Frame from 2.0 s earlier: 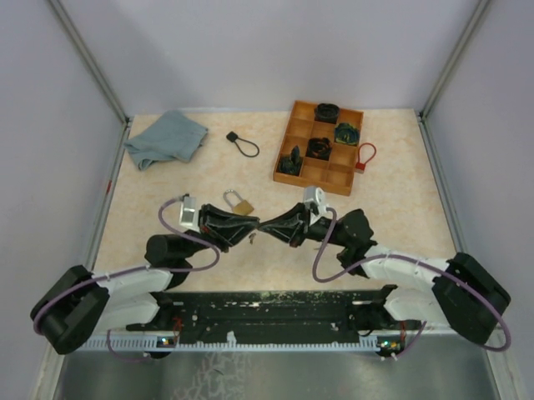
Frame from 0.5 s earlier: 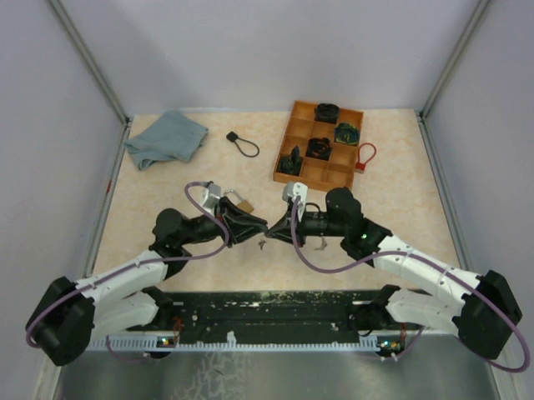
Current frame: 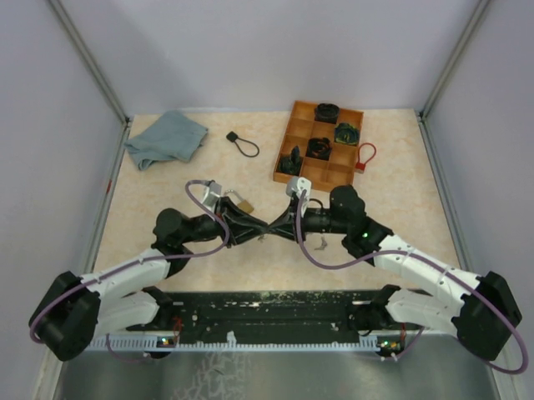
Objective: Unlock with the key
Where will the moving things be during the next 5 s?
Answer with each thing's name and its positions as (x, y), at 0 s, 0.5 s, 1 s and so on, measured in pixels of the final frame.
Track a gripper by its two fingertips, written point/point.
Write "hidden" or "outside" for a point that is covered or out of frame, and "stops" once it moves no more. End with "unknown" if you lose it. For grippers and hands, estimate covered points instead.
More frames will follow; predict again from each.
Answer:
small silver keys on a ring: (263, 234) (266, 228) (263, 229) (261, 230) (259, 232) (259, 230) (260, 223) (255, 217) stops
robot's left gripper: (267, 223)/(267, 227) (265, 220)/(266, 227) (261, 211)/(262, 220) (257, 207)/(260, 216) (261, 218)/(261, 223) (262, 220)/(262, 220) (253, 210)/(253, 210) (250, 205)/(250, 205) stops
robot's right gripper: (265, 229)/(265, 229) (264, 227)/(265, 226) (265, 225)/(265, 224) (263, 227)/(264, 227) (263, 228)/(263, 227) (261, 228)/(262, 227) (262, 227)/(266, 218) (256, 220)/(260, 213) (255, 216)/(259, 211) stops

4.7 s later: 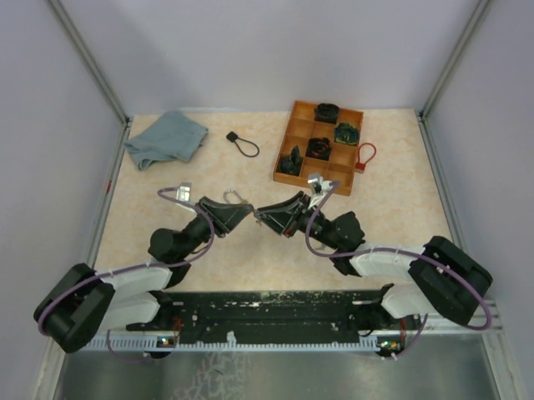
brass padlock: (239, 203) (239, 203) (239, 203) (239, 203) (239, 203) (239, 203) (237, 208) (236, 215) (236, 220) stops
small silver keys on a ring: (256, 217) (257, 218) (264, 214) (276, 213) (286, 216) (290, 218) stops
robot's left gripper: (252, 205)/(252, 205) (251, 205)/(251, 205) (241, 202)/(248, 206) (218, 203)/(239, 199) (216, 201)/(240, 198) (222, 201)/(235, 199) (226, 202)/(232, 202) (232, 210)/(232, 210) (223, 206)/(241, 208) (225, 220)/(246, 224) (229, 224)/(244, 226)
robot's right gripper: (255, 213)/(256, 210) (254, 213)/(254, 213) (260, 210)/(260, 210) (279, 210)/(280, 209) (287, 215)/(288, 215) (292, 216)/(293, 215) stops

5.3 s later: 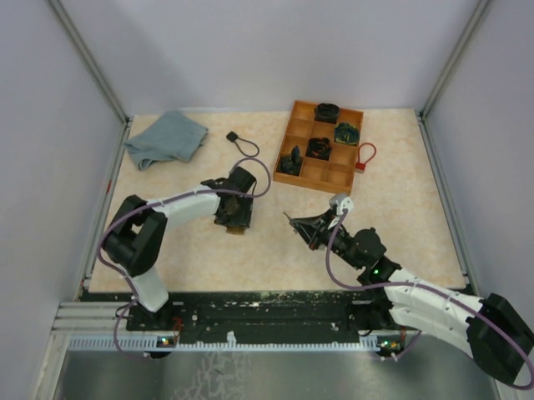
brass padlock: (236, 220) (239, 224) (239, 224) (240, 224) (242, 224) (243, 224) (243, 224) (246, 226) (253, 230) (256, 232) (258, 231)
small silver keys on a ring: (290, 221) (290, 221) (290, 224) (287, 225) (284, 226) (278, 229) (276, 234) (279, 234) (281, 233) stops
robot's left gripper: (228, 225)/(245, 227) (239, 230)/(255, 228) (223, 223)/(233, 218) (230, 222)/(235, 219) (236, 219)/(236, 219) (229, 234)/(233, 231) (237, 211)/(254, 211) (235, 222)/(254, 229) (246, 230)/(264, 237) (246, 227)/(263, 229) (246, 228)/(262, 240)
robot's right gripper: (291, 220)/(292, 219) (291, 220)/(292, 219) (290, 222)/(291, 221) (289, 224)/(290, 223) (287, 224)/(288, 223) (276, 228)/(277, 228) (277, 233)/(277, 232) (279, 233)/(280, 232) (281, 230)/(282, 230) stops

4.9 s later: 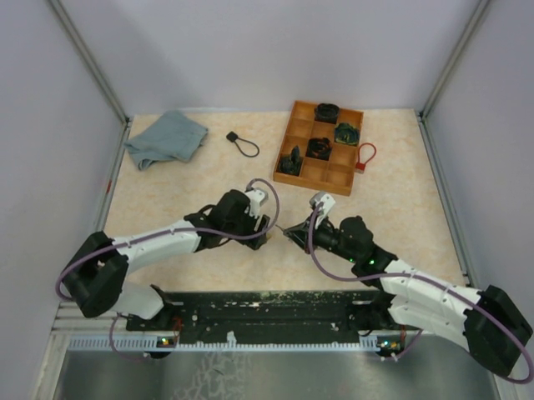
brass padlock: (258, 231) (258, 230) (259, 230) (258, 229) (254, 226) (252, 219) (252, 215) stops
small silver keys on a ring: (284, 232) (285, 230) (286, 230) (287, 230) (284, 232) (280, 241) (274, 242) (271, 237) stops
robot's left gripper: (249, 230)/(265, 240) (249, 227)/(261, 242) (251, 230)/(262, 246) (253, 234)/(260, 245) (253, 229)/(261, 238) (250, 224)/(259, 233) (253, 219)/(262, 230) stops
robot's right gripper: (285, 231)/(285, 230) (286, 229)/(287, 228) (287, 228)/(288, 228) (288, 228)/(288, 228) (287, 233)/(287, 232) (279, 238)/(279, 238) (270, 235)/(271, 235) stops

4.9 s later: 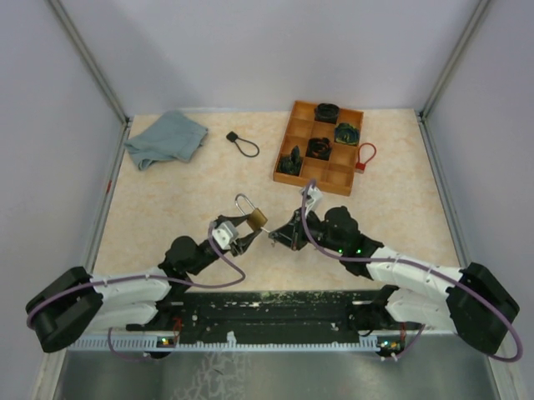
small silver keys on a ring: (270, 236) (272, 234) (274, 233) (285, 229) (293, 228) (295, 228) (295, 228) (295, 228) (294, 230) (287, 235) (277, 238)
robot's left gripper: (253, 217)/(262, 229) (253, 218)/(263, 229) (254, 215)/(264, 226) (250, 225)/(263, 231) (249, 240)/(261, 245) (252, 242)/(266, 250) (251, 243)/(265, 251) (252, 243)/(266, 250) (249, 243)/(262, 249) (244, 230)/(256, 239) (253, 223)/(263, 236)
robot's right gripper: (270, 233)/(270, 233) (272, 233)/(272, 233) (273, 231)/(273, 231) (286, 226)/(287, 226) (294, 227)/(295, 227) (295, 227)/(296, 227) (296, 227)/(297, 227) (296, 227)/(296, 227) (296, 228)/(296, 227) (288, 235)/(288, 234) (275, 236)/(276, 236)

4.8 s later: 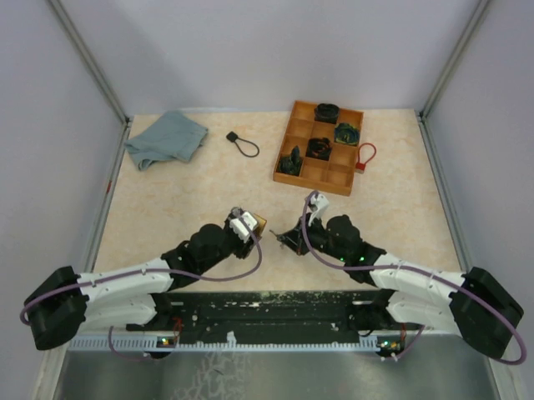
robot's left gripper: (250, 224)/(260, 235) (254, 221)/(263, 235) (254, 221)/(263, 235) (254, 221)/(263, 235) (255, 223)/(263, 237) (255, 223)/(264, 237) (255, 223)/(264, 237) (256, 223)/(265, 237) (259, 225)/(267, 239) (263, 223)/(272, 237) (258, 220)/(268, 233)

